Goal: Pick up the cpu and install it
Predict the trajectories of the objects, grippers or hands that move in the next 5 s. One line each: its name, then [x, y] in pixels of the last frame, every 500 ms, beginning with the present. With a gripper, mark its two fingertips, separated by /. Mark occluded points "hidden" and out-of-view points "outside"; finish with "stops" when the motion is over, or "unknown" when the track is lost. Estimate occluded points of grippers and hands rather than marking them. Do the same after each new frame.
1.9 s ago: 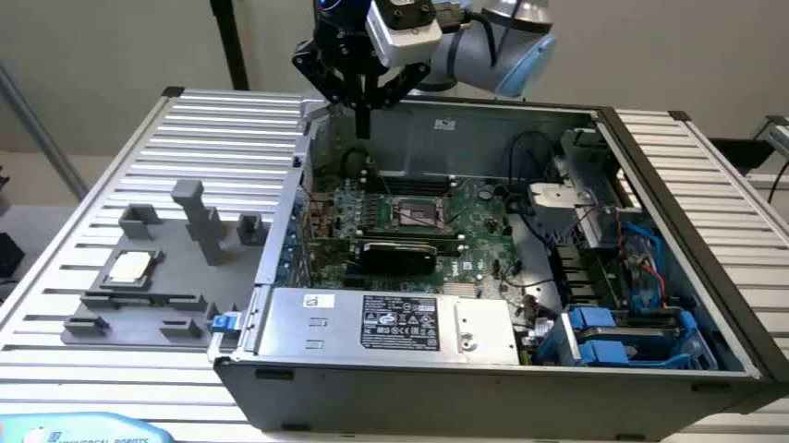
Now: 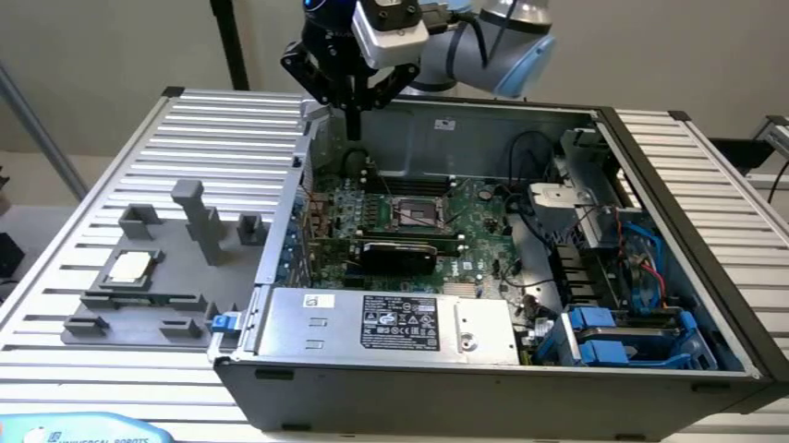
gripper: [354, 138]/[354, 138] [333, 142]/[332, 142] [310, 145]/[310, 145] [288, 145]/[288, 145] [267, 146]/[266, 146] [245, 146]/[244, 146] [223, 146]/[222, 146] [201, 147]/[201, 147] [180, 148]/[179, 148] [159, 150]/[158, 150] [138, 153]/[137, 153]

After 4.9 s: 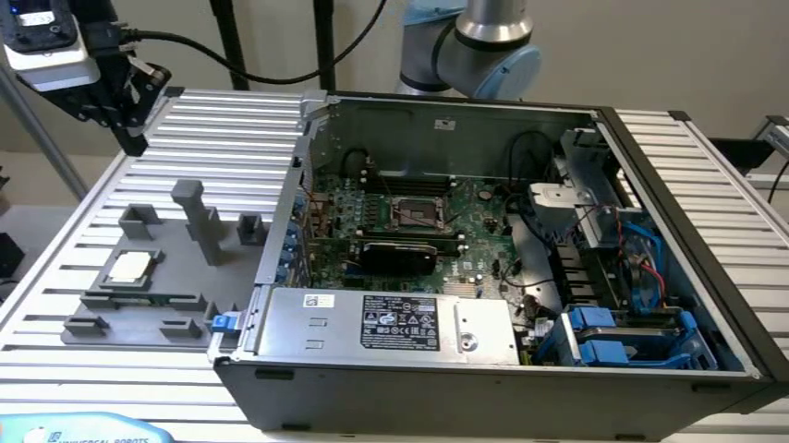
gripper: [142, 152]/[142, 152] [122, 155]/[121, 155] [103, 159]/[102, 159] [84, 164]/[84, 164] [74, 170]/[73, 169] [74, 170]/[73, 170] [74, 170]/[73, 170] [74, 170]/[73, 170] [80, 170]/[67, 170] [89, 170]/[57, 168] [97, 169]/[47, 166]

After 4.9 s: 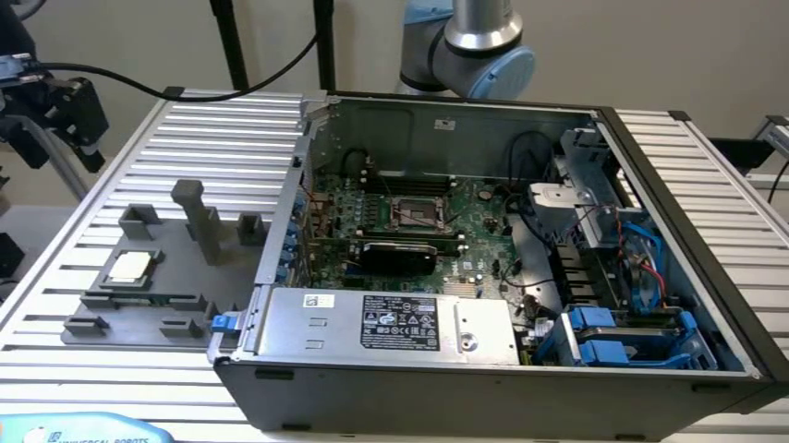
gripper: [95, 169]/[48, 166] [102, 173]/[47, 170] [106, 180]/[52, 177] [110, 188]/[56, 184] [114, 194]/[61, 190] [120, 201]/[67, 196] [124, 206]/[72, 202] [127, 212]/[76, 208] [130, 217]/[79, 214] [133, 222]/[83, 219] [136, 226]/[86, 225]

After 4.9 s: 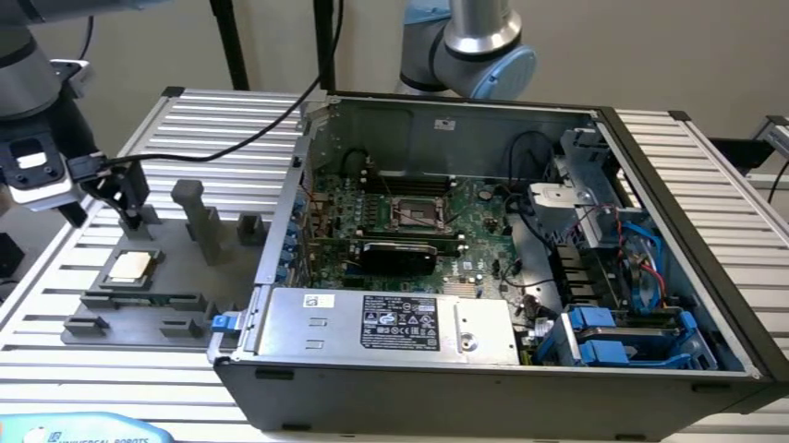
gripper: [136, 226]/[85, 224] [139, 230]/[88, 229] [141, 236]/[91, 234] [143, 241]/[94, 239] [146, 245]/[97, 244] [149, 250]/[101, 248] [151, 254]/[104, 253] [153, 259]/[106, 258] [155, 263]/[109, 262] stops

